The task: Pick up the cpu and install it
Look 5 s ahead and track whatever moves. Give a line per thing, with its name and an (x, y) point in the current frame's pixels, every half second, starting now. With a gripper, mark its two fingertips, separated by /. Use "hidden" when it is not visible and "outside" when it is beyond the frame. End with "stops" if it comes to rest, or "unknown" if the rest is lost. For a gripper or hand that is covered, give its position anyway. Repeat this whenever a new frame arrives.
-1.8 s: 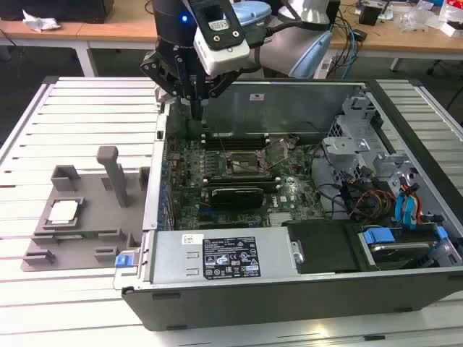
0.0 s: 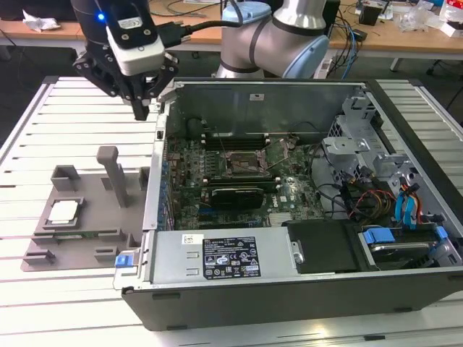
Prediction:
gripper: (151, 129)/(151, 129) (136, 130)/(136, 130) (126, 130)/(126, 130) (110, 130)/(109, 130) (99, 130)/(98, 130) (89, 131)/(89, 131) (79, 131)/(79, 131) (70, 131)/(70, 131) (61, 132)/(60, 132) (52, 132)/(52, 132) (46, 132)/(45, 132)

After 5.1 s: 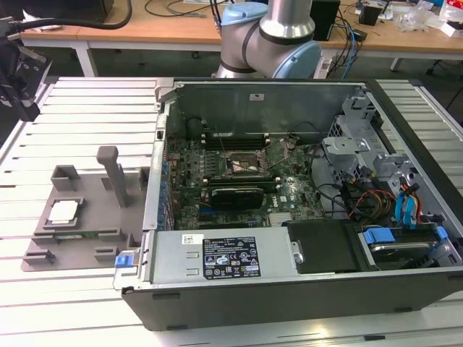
gripper: (45, 132)/(44, 132) (37, 132)/(37, 132) (36, 132)/(35, 132) (35, 134)/(35, 134) (34, 138)/(33, 138) (32, 143)/(32, 143) (32, 143)/(31, 143) (32, 144)/(31, 144) (31, 144)/(31, 144) (47, 143)/(13, 142) (51, 142)/(7, 141)

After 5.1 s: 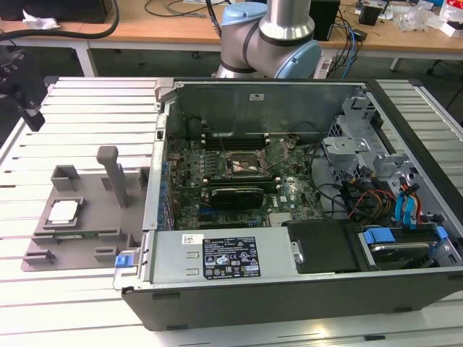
gripper: (51, 142)/(6, 142) (51, 143)/(5, 144) (53, 146)/(8, 147) (54, 148)/(10, 149) (55, 150)/(11, 151) (56, 152)/(12, 153) (57, 154)/(14, 155) (59, 156)/(16, 157) (60, 158)/(17, 159) (61, 160)/(19, 162) (62, 162)/(20, 164)

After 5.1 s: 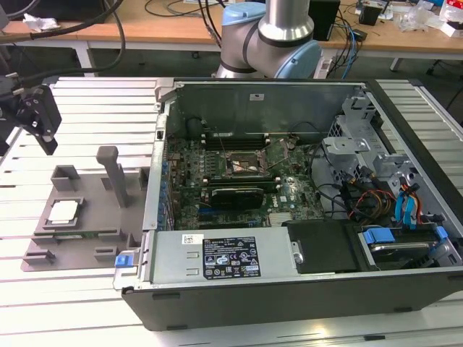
gripper: (63, 163)/(21, 164) (64, 164)/(22, 166) (65, 167)/(23, 168) (66, 168)/(25, 170) (67, 170)/(26, 171) (68, 172)/(27, 173) (69, 174)/(29, 175) (70, 175)/(30, 177) (71, 177)/(31, 178) (72, 179)/(33, 180) (73, 181)/(34, 182)

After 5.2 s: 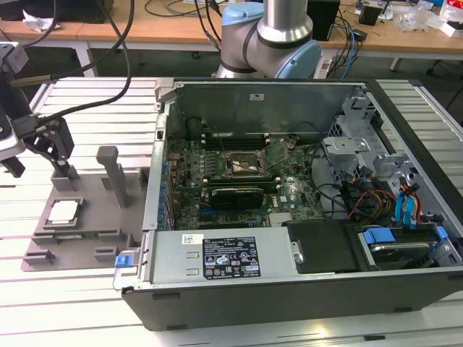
gripper: (73, 181)/(34, 182) (74, 183)/(36, 184) (75, 185)/(37, 186) (76, 187)/(39, 188) (78, 188)/(40, 190) (79, 190)/(41, 192) (80, 192)/(43, 194) (81, 194)/(44, 195) (82, 197)/(46, 198) (84, 199)/(48, 200) (84, 200)/(49, 202)

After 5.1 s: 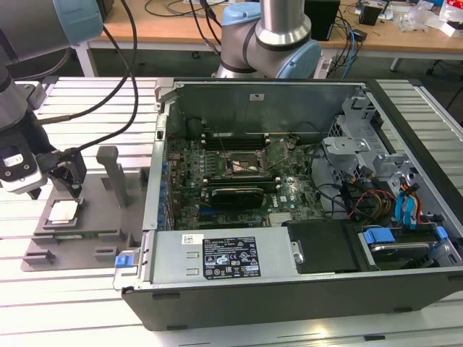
gripper: (84, 200)/(49, 202) (85, 202)/(50, 203) (86, 203)/(51, 205) (87, 205)/(53, 206) (88, 207)/(53, 208) (88, 212)/(53, 214) (88, 213)/(53, 215) (89, 214)/(54, 216) (90, 215)/(55, 218) (91, 217)/(57, 219) (92, 217)/(59, 219)

